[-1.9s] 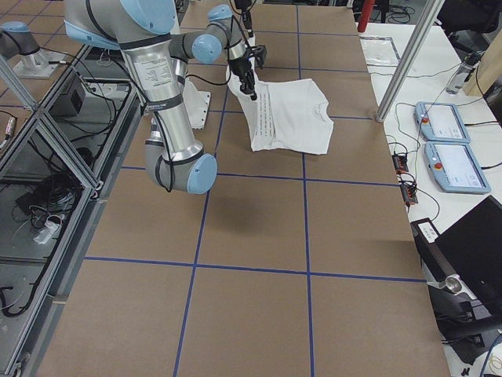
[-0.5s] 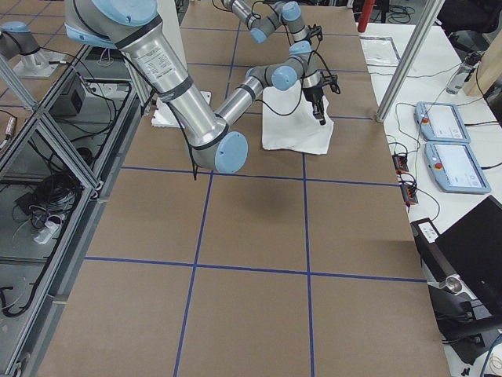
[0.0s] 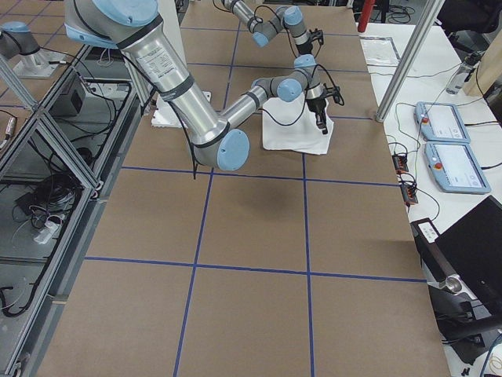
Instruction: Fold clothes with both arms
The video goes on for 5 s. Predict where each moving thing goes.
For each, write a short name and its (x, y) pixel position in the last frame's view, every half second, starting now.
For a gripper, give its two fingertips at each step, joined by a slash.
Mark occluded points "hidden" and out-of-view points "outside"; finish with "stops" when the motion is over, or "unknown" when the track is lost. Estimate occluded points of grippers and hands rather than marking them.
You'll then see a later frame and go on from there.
white T-shirt: (297, 117) (297, 117) (297, 117) (297, 117) (297, 117) (296, 115) (295, 113) (299, 104) (307, 92) (315, 92) (316, 92)
robot's left gripper: (313, 71)/(313, 71) (314, 69)/(314, 71) (298, 62)/(296, 69) (277, 72)/(275, 78) (273, 77)/(271, 82) (269, 82)/(268, 84) (267, 83)/(267, 83) (286, 68)/(286, 69) (326, 60)/(326, 60) (340, 62)/(340, 64) (332, 56)/(330, 64)
robot's right gripper: (325, 133)/(325, 134) (325, 130)/(325, 133) (320, 122)/(322, 133) (318, 120)/(320, 132) (318, 120)/(320, 132) (317, 120)/(319, 132) (316, 120)/(318, 132) (314, 118)/(316, 130) (312, 114)/(313, 126) (306, 105)/(307, 118) (313, 100)/(311, 112)

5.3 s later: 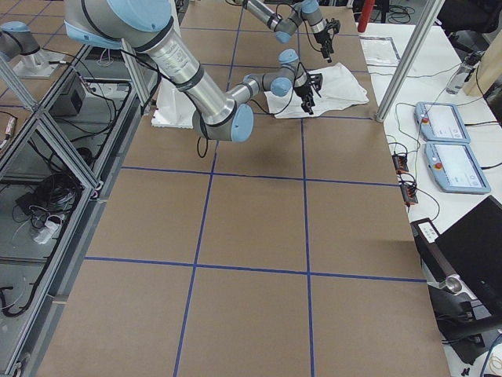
white T-shirt: (317, 93) (317, 93) (317, 93) (318, 93) (312, 98) (305, 103) (301, 108) (297, 112) stops
robot's right gripper: (313, 106)/(312, 114) (312, 113)/(311, 119) (312, 112)/(311, 118) (312, 114)/(311, 117) (310, 111)/(310, 111) (291, 116)/(291, 116) (278, 123)/(278, 124) (285, 105)/(284, 115) (291, 104)/(291, 113) (292, 114)/(292, 119) (293, 116)/(293, 117)

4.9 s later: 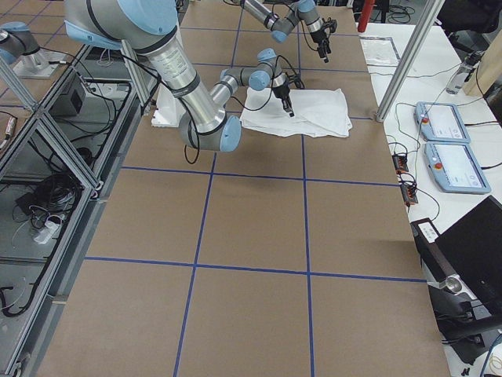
robot's left gripper: (329, 54)/(326, 63) (329, 54)/(326, 63) (329, 55)/(326, 63) (329, 54)/(326, 63) (329, 54)/(326, 63) (324, 55)/(322, 62) (299, 58)/(298, 60) (270, 71)/(270, 74) (257, 82)/(256, 86) (250, 87)/(249, 93) (249, 90)/(248, 95)
robot's right gripper: (292, 116)/(292, 117) (297, 120)/(297, 120) (299, 129)/(299, 129) (297, 117)/(299, 124) (304, 108)/(306, 119) (305, 101)/(306, 113) (286, 101)/(285, 116) (268, 107)/(265, 123) stops

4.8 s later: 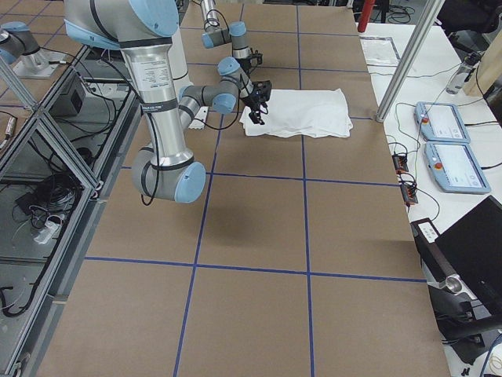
white T-shirt: (296, 112) (296, 112) (296, 112) (296, 112) (296, 112) (296, 112) (296, 112) (296, 112) (296, 112) (291, 111) (274, 109)
robot's left gripper: (249, 89)/(248, 94) (248, 92)/(248, 95) (248, 94)/(248, 94) (248, 93)/(248, 93) (248, 92)/(248, 93) (248, 92)/(248, 92) (248, 92)/(248, 92) (248, 92)/(248, 92) (248, 91)/(248, 92) (247, 86)/(247, 86) (237, 61)/(237, 61)
robot's right gripper: (266, 108)/(263, 124) (266, 108)/(263, 124) (263, 109)/(259, 124) (255, 112)/(245, 126) (250, 113)/(239, 125) (251, 114)/(239, 125) (252, 116)/(241, 126) (252, 117)/(242, 125) (248, 121)/(247, 122) (246, 112)/(246, 112) (229, 90)/(228, 91)

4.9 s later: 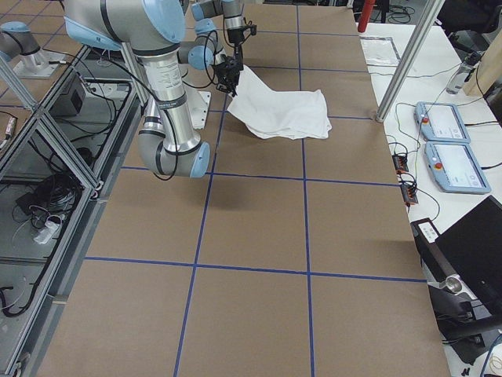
white T-shirt: (278, 109) (260, 106) (264, 108) (271, 112) (273, 113) (277, 113) (282, 113) stops
robot's left gripper: (239, 66)/(239, 66) (234, 55)/(234, 55) (248, 65)/(248, 65) (269, 74)/(269, 75) (287, 86)/(287, 86) (295, 87)/(295, 87) (298, 83)/(298, 86) (304, 69)/(302, 77) stops
robot's right gripper: (231, 93)/(231, 94) (227, 86)/(226, 87) (249, 88)/(249, 88) (275, 96)/(275, 97) (288, 106)/(287, 106) (295, 112)/(294, 113) (300, 107)/(296, 114) (299, 99)/(292, 111) (306, 108)/(300, 117) (306, 114)/(301, 121) (304, 116)/(300, 123)

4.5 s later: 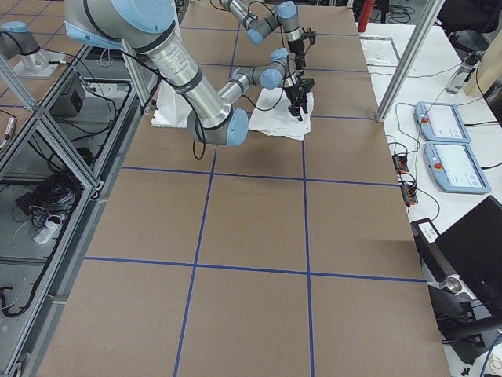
robot's left gripper: (304, 68)/(302, 76) (304, 68)/(302, 76) (304, 68)/(302, 76) (304, 68)/(302, 76) (304, 68)/(302, 76) (304, 68)/(302, 76) (308, 61)/(304, 69) (310, 58)/(306, 66) stops
robot's right gripper: (306, 114)/(301, 121) (304, 116)/(300, 123) (302, 121)/(301, 122) (302, 122)/(302, 122) (306, 128)/(305, 128) (309, 114)/(306, 119) (296, 96)/(293, 106) (286, 102)/(284, 111) (296, 112)/(294, 120) (313, 118)/(313, 127) (324, 110)/(324, 121)

